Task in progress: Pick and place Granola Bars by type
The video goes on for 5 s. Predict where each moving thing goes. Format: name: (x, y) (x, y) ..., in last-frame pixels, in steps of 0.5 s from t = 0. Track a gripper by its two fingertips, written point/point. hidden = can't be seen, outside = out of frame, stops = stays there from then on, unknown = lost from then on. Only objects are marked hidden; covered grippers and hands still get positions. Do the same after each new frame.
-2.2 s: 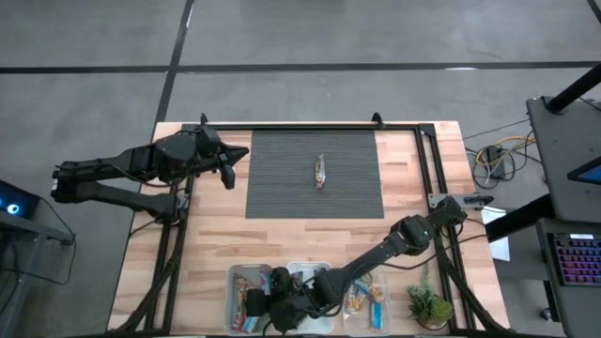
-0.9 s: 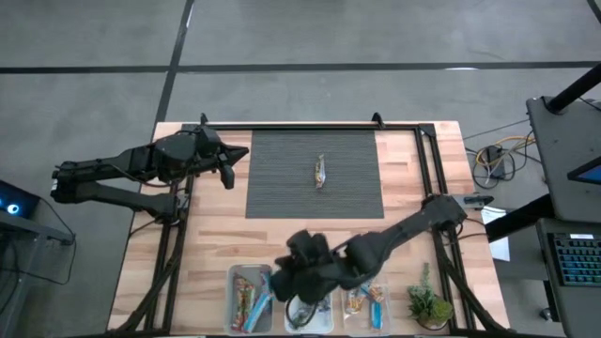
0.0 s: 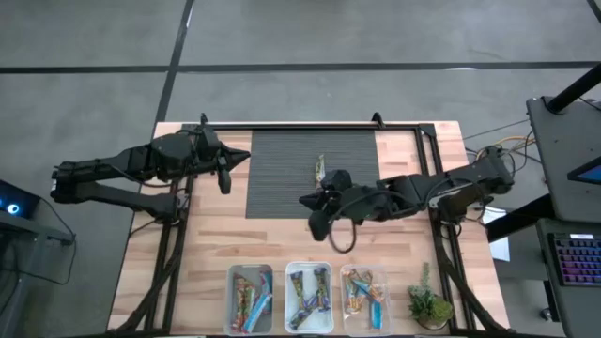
robot's left gripper: (250, 153)/(250, 153) (253, 151)/(253, 151) (260, 151)/(260, 151) (265, 151)/(269, 158) (272, 154)/(278, 162) (288, 143)/(296, 150) (297, 129)/(307, 133) (304, 149)/(315, 152) (315, 152)/(325, 155) stops
robot's right gripper: (301, 198)/(301, 198) (335, 182)/(335, 182) (367, 179)/(367, 179) (369, 177)/(369, 177) (370, 174)/(370, 174) stops

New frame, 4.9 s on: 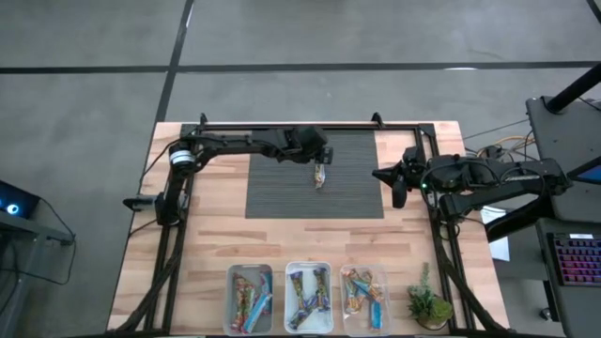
robot's left gripper: (310, 153)/(321, 154) (319, 153)/(330, 154) (318, 151)/(329, 154) (317, 159)/(328, 161) (314, 158)/(325, 161) (315, 159)/(326, 161) (313, 161)/(324, 163) (312, 163)/(323, 166) (316, 165)/(322, 166) stops

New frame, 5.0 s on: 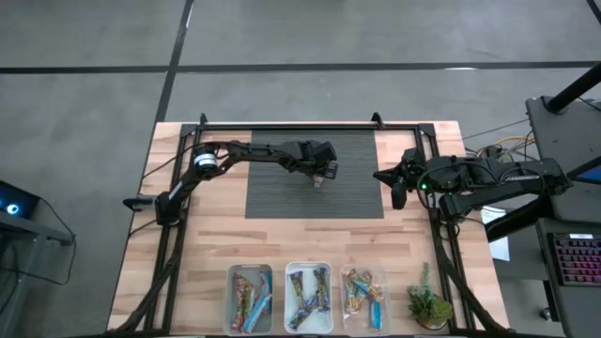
silver and gold wrapped granola bar: (319, 172) (318, 172) (318, 172) (319, 173) (318, 173) (316, 171) (314, 170) (313, 175) (325, 194) (341, 222) (349, 266)
robot's left gripper: (315, 168)/(321, 170) (316, 169)/(319, 170) (316, 169)/(319, 170) (318, 169)/(321, 169) (318, 169)/(320, 169) (318, 169)/(320, 169) (317, 163)/(319, 164) (316, 167)/(318, 167) (325, 188)/(327, 189) (346, 212)/(348, 213) (348, 264)/(349, 265)
robot's right gripper: (374, 175)/(374, 175) (374, 175)/(374, 175) (374, 175)/(374, 175) (374, 175)/(374, 175) (374, 173)/(374, 173) (374, 173)/(374, 173) (374, 173)/(374, 173) (376, 174)/(376, 174) (382, 187)/(382, 187) (398, 188)/(398, 188) (396, 186)/(396, 185)

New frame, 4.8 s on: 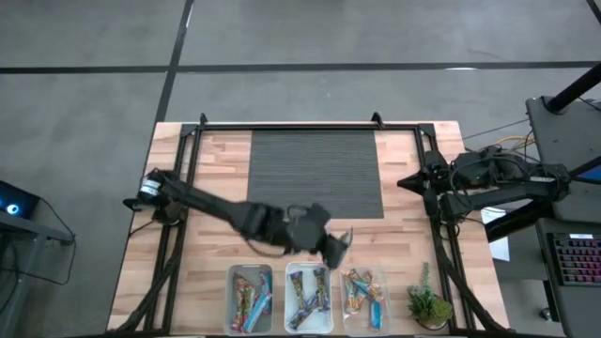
silver and gold wrapped granola bar: (342, 249) (358, 283) (377, 297) (368, 294) (366, 296) (365, 296) (365, 294) (363, 290) (359, 291) stops
robot's left gripper: (345, 241)/(346, 242) (364, 282)/(365, 282) (383, 294)/(384, 295) (372, 291)/(375, 291) (370, 291)/(372, 291) (369, 292)/(372, 293) (370, 291)/(373, 291) (369, 286)/(376, 288) (362, 296)/(369, 297) (371, 297)/(378, 300) (380, 288)/(380, 288)

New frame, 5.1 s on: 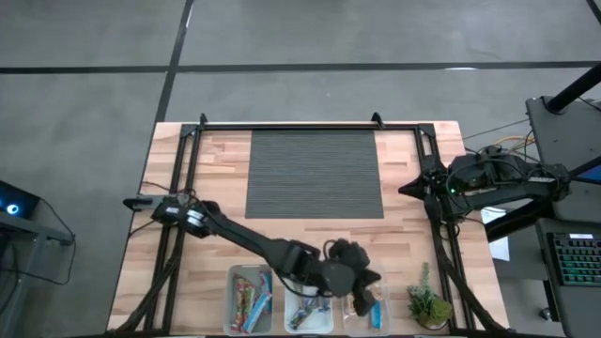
robot's left gripper: (381, 278)/(381, 278) (362, 241)/(362, 241) (300, 210)/(300, 210) (275, 194)/(275, 194) (275, 184)/(275, 184) (264, 179)/(264, 179) (254, 183)/(254, 183) (251, 190)/(251, 190) (250, 198)/(250, 198) stops
robot's right gripper: (398, 192)/(398, 191) (398, 191)/(398, 191) (398, 190)/(398, 190) (394, 185)/(394, 185) (393, 180)/(393, 180) (391, 177)/(391, 177) (382, 186)/(382, 186) (386, 185)/(386, 185) (382, 194)/(382, 194) stops

